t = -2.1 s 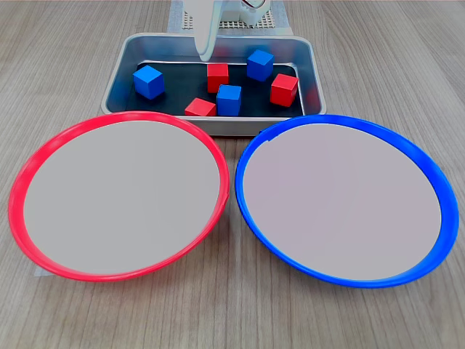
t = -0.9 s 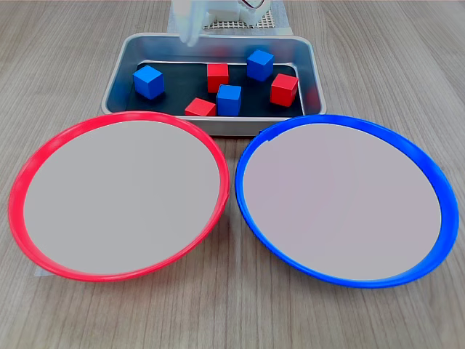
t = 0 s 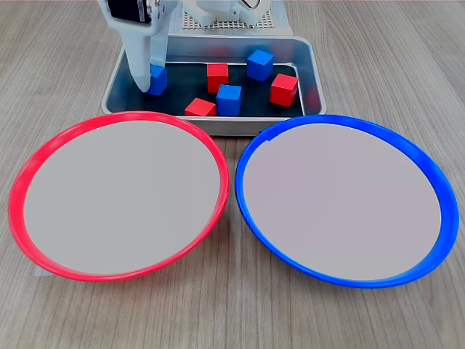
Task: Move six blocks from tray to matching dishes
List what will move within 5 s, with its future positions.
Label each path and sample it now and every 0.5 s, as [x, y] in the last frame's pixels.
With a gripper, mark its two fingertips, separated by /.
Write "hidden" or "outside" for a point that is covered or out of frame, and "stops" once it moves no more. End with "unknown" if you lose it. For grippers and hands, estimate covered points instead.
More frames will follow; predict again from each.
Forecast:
blue block: [153, 80] [238, 70] [340, 189] [350, 232] [350, 232] [350, 232] [350, 232] [350, 232] [350, 232] [350, 232] [354, 236]
blue block: [229, 101] [229, 101] [229, 101] [229, 101] [229, 101] [229, 101] [229, 101] [229, 101] [239, 96] [263, 84] [306, 153]
red block: [201, 113] [201, 113] [201, 113] [201, 113] [195, 105] [179, 96] [145, 144] [135, 205] stops
white robot gripper: [145, 91]/[158, 73] [235, 84]/[236, 68] [290, 108]/[276, 95] [240, 96]/[209, 84] [215, 102]/[180, 86] [191, 106]/[174, 89] [155, 129]/[160, 102] [178, 122]/[182, 91] [226, 90]/[227, 72] [261, 89]/[258, 74] [307, 114]/[291, 93]

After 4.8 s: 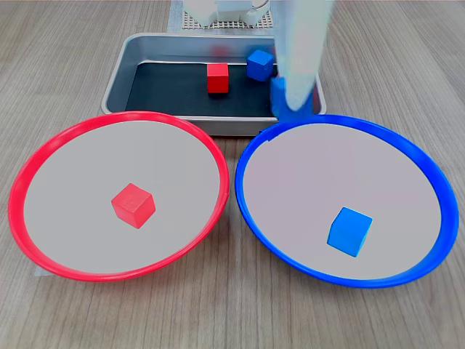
blue block: [350, 232] [357, 241] stops
blue block: [292, 98] [320, 207] stops
red block: [134, 206] [134, 206] [134, 206] [134, 206] [134, 206] [134, 206] [134, 206] [126, 210] [119, 209] stops
red block: [218, 78] [218, 78] [217, 77] [239, 69] [239, 69] [238, 69] [182, 70] [172, 207] [151, 209] stops
white robot gripper: [294, 109]/[288, 90] [308, 115]/[285, 93] [248, 96]/[241, 78] [213, 76]/[215, 68] [230, 72]/[203, 41] [247, 80]/[226, 63] [180, 88]/[185, 71] [163, 145]/[166, 105] [264, 83]/[254, 66] [272, 92]/[267, 73] [280, 102]/[279, 81]

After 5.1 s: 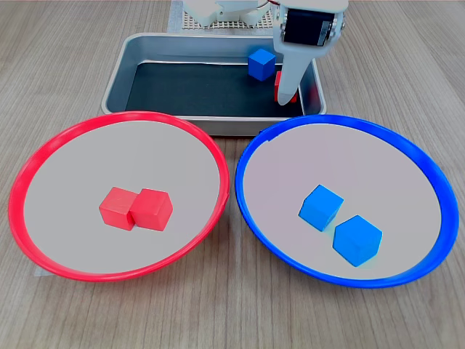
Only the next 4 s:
blue block: [357, 241] [357, 241] [357, 241] [357, 241] [357, 241] [357, 241] [357, 241] [349, 239] [341, 237]
blue block: [262, 65] [262, 65] [262, 65] [262, 65] [281, 77] [300, 89] [319, 101] [341, 159] [364, 217]
red block: [286, 87] [229, 120] [172, 153] [116, 186] stops
white robot gripper: [282, 104]/[282, 82] [260, 89]/[261, 73] [238, 73]/[240, 65] [217, 58]/[219, 56] [258, 76]/[248, 68] [299, 94]/[278, 80] [341, 111]/[308, 92] [275, 71]/[260, 63] [210, 31]/[212, 34]

